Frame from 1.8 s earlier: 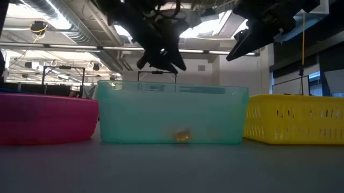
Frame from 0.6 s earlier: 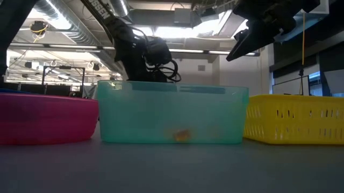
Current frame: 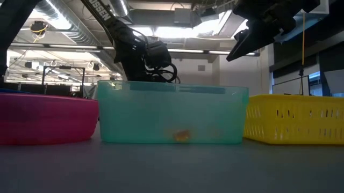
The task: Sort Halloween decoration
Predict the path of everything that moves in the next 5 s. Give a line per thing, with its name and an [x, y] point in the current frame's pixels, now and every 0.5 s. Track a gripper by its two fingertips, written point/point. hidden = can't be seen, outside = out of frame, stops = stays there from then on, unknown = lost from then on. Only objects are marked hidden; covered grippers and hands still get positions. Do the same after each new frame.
shiny orange pumpkin ornament: hidden hidden hidden hidden hidden hidden [212, 75] [213, 66] [206, 99] [199, 136] [199, 136]
robot's left gripper: [152, 125]/[158, 125] [153, 125]/[157, 125] [154, 124]/[158, 124] [157, 123]/[161, 122] [165, 119]/[169, 118] [183, 110]/[186, 106] [207, 81]/[209, 72] [207, 69]/[208, 58] [209, 81]/[212, 61] [225, 51]/[228, 34] [184, 44]/[187, 34]
robot's right gripper: [233, 57]/[228, 60] [233, 57]/[228, 60] [233, 57]/[228, 60] [233, 57]/[228, 60] [233, 57]/[228, 60] [233, 57]/[228, 60] [233, 57]/[228, 60] [233, 57]/[228, 60] [233, 57]/[228, 60] [217, 47]/[214, 49] [194, 56]/[193, 57]

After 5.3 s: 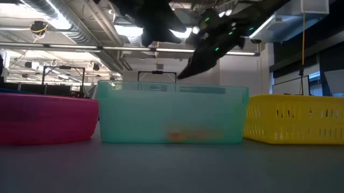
robot's left gripper: [182, 41]/[184, 31] [180, 42]/[182, 33] [179, 42]/[182, 33] [179, 43]/[183, 34] [179, 43]/[183, 34] [179, 43]/[183, 34] [173, 53]/[178, 49] [158, 98]/[163, 98] [161, 111]/[167, 111] [166, 106]/[173, 105] [168, 111]/[176, 109]
robot's right gripper: [181, 76]/[180, 76] [177, 108]/[175, 108] [180, 117]/[177, 115] [182, 119]/[179, 117] [185, 122]/[179, 118] [185, 122]/[179, 118] [185, 122]/[179, 118] [185, 122]/[179, 118] [185, 122]/[179, 118] [194, 111]/[190, 108] [213, 105]/[210, 105]

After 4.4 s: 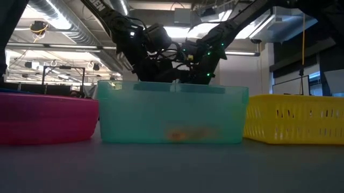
shiny orange pumpkin ornament: [199, 136] [199, 136] [199, 136] [199, 136] [199, 136] [203, 136] [208, 136] [206, 136] [204, 136] stops
translucent teal bin: [173, 113] [173, 113] [173, 113] [173, 113] [173, 113] [177, 113] [183, 113] [180, 113] [178, 113] stops
pink bowl: [48, 118] [48, 118] [48, 118] [48, 118] [48, 118] [51, 118] [55, 118] [53, 118] [51, 118] stops
robot's left gripper: [165, 107]/[171, 106] [168, 107]/[176, 105] [166, 124]/[174, 122] [183, 120]/[190, 117] [182, 116]/[190, 111] [169, 120]/[177, 118] [176, 126]/[185, 125] [190, 119]/[198, 116] [162, 73]/[168, 70] [138, 41]/[144, 39] [138, 36]/[144, 32]
robot's right gripper: [190, 113]/[185, 110] [213, 107]/[210, 107] [209, 103]/[205, 103] [205, 102]/[201, 103] [205, 103]/[201, 103] [204, 102]/[200, 102] [204, 102]/[200, 102] [204, 102]/[200, 102] [217, 90]/[213, 92] [241, 104]/[231, 105] [238, 116]/[228, 117]

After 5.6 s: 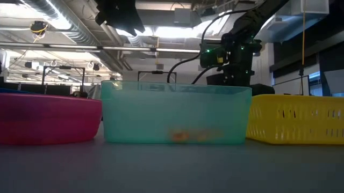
robot's left gripper: [138, 36]/[144, 32] [138, 36]/[144, 32] [138, 35]/[144, 32] [138, 35]/[144, 32] [139, 35]/[144, 32] [139, 35]/[144, 32] [138, 36]/[143, 32] [121, 46]/[125, 42] [130, 62]/[135, 57] [147, 50]/[151, 43] [147, 50]/[151, 43]
robot's right gripper: [238, 126]/[228, 124] [239, 130]/[229, 128] [237, 129]/[232, 129] [242, 122]/[237, 122] [246, 95]/[241, 97] [259, 101]/[254, 104] [266, 100]/[258, 105] [276, 78]/[264, 83] [273, 97]/[261, 98] [272, 113]/[257, 113] [274, 128]/[259, 127]

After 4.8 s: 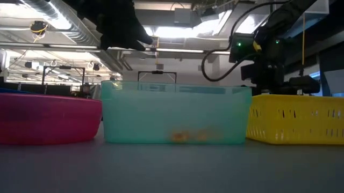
small pale ornament: hidden hidden hidden hidden hidden hidden [294, 76] [322, 78] hidden hidden hidden
robot's left gripper: [147, 50]/[151, 43] [147, 50]/[151, 43] [147, 50]/[151, 43] [147, 50]/[151, 43] [147, 50]/[151, 43] [147, 50]/[151, 43] [147, 50]/[151, 43] [147, 50]/[152, 43] [145, 49]/[151, 43] [151, 46]/[158, 39] [170, 60]/[176, 54]
robot's right gripper: [272, 124]/[257, 123] [273, 130]/[261, 129] [270, 129]/[264, 129] [270, 129]/[264, 129] [271, 128]/[265, 128] [265, 105]/[260, 105] [288, 81]/[283, 83] outside outside outside outside/[338, 96]

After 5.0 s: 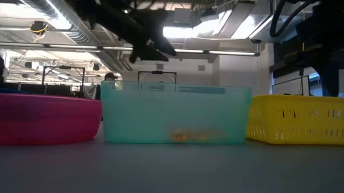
robot's left gripper: [170, 60]/[176, 54] [178, 92]/[182, 90] [166, 114]/[170, 114] [163, 126]/[167, 127] [163, 128]/[166, 128] [163, 128]/[165, 129] [163, 119]/[164, 119] [129, 82]/[130, 80] [48, 51]/[48, 47] outside outside
robot's right gripper: outside/[338, 96] outside/[331, 95] outside/[327, 94] outside/[326, 94] outside/[326, 94] outside/[326, 94] outside/[326, 94] [343, 88]/[316, 91] [251, 63]/[238, 62] [181, 48]/[181, 47] [167, 82]/[170, 82]

